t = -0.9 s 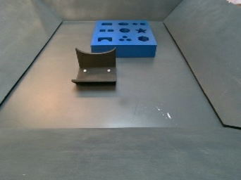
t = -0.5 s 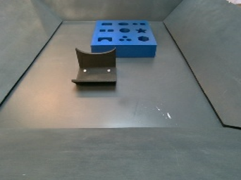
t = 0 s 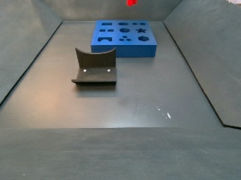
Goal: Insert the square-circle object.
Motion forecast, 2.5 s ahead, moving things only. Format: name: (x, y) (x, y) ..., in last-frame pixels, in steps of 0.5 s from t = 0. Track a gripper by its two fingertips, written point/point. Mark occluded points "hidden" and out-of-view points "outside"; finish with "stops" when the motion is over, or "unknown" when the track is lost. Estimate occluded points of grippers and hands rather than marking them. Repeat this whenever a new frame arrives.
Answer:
red square-circle peg: (132, 2) (133, 5) (139, 8) (145, 10) (142, 11) (141, 15)
robot gripper: outside outside (142, 2)/(139, 0) (147, 4)/(145, 2) (144, 8)/(142, 5) (142, 14)/(141, 11)

